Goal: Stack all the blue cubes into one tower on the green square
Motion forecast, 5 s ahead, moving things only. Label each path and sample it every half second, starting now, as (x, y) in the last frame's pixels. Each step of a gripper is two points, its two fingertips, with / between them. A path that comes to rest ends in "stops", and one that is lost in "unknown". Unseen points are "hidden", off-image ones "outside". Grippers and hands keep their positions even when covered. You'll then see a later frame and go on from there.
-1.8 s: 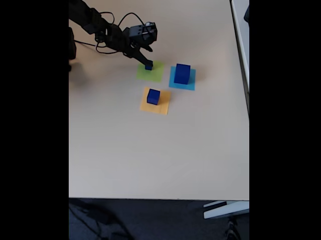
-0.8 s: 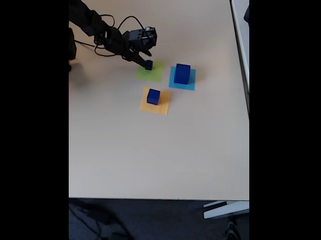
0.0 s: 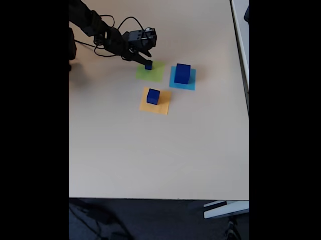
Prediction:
tiny blue cube: (149, 61) (149, 61) (149, 61) (149, 61) (154, 61) (162, 63) (171, 64) (180, 67) (183, 65) (185, 66) (186, 67)
gripper: (153, 58)/(153, 64) (153, 59)/(153, 63) (153, 59)/(153, 61) (152, 61)/(151, 62) (154, 59)/(154, 61) (165, 56)/(165, 58) (174, 64)/(174, 65) (182, 66)/(182, 68) (186, 64)/(186, 65) (188, 64)/(188, 66) (189, 66)/(189, 67)

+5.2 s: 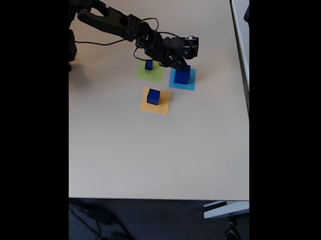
gripper: (188, 67)/(188, 68) (189, 65)/(189, 66) (187, 68)/(187, 70) (187, 69)/(186, 71) (188, 69)/(187, 76) (189, 60)/(190, 72) (187, 33)/(186, 47) (174, 39)/(172, 55) (168, 46)/(167, 59) (160, 47)/(159, 59) (158, 51)/(158, 63)

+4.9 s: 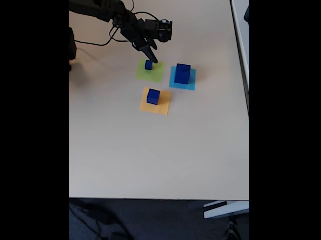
small blue cube: (149, 65) (149, 65) (149, 65) (149, 65) (149, 65) (149, 65) (149, 64) (150, 64) (151, 62) (155, 71) (154, 81)
gripper: (159, 51)/(159, 62) (154, 54)/(153, 65) (151, 58)/(150, 69) (153, 60)/(152, 70) (153, 60)/(153, 68) (153, 61)/(152, 68) (151, 63)/(151, 69) (151, 63)/(151, 67) (152, 62)/(152, 66) (157, 70)/(157, 74) (155, 82)/(154, 86)

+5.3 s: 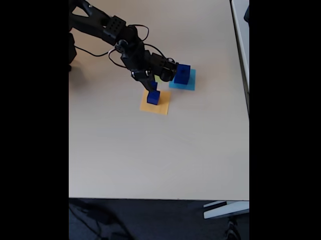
gripper: (156, 85)/(155, 90) (158, 88)/(157, 93) (158, 88)/(157, 93) (157, 90)/(155, 94) (157, 90)/(155, 94) (157, 90)/(156, 94) (157, 88)/(154, 98) (161, 86)/(158, 98) (172, 81)/(170, 94) (187, 54)/(186, 67) (191, 50)/(191, 62)

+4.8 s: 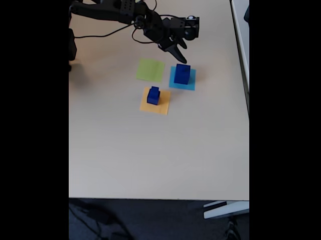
tiny blue cube: (184, 69) (184, 69) (184, 69) (184, 69) (184, 69) (184, 69) (183, 69) (179, 67) (177, 67) (173, 68) (166, 74)
gripper: (189, 49)/(189, 62) (189, 55)/(189, 67) (188, 61)/(188, 71) (186, 65)/(186, 74) (187, 65)/(187, 72) (186, 66)/(186, 73) (186, 66)/(185, 70) (182, 67)/(182, 69) (178, 67)/(178, 68) (176, 66)/(176, 68) (167, 74)/(166, 75)

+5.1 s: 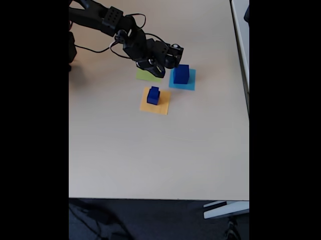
tiny blue cube: (164, 75) (161, 78) (158, 82) (155, 85) (159, 86) stops
gripper: (166, 74)/(165, 76) (163, 77)/(162, 78) (160, 81)/(159, 83) (158, 84)/(157, 86) (161, 85)/(160, 87) (158, 87)/(157, 89) (159, 88)/(158, 89) (158, 88)/(158, 90) (159, 87)/(159, 89) (159, 87)/(158, 89) (159, 88)/(158, 91)

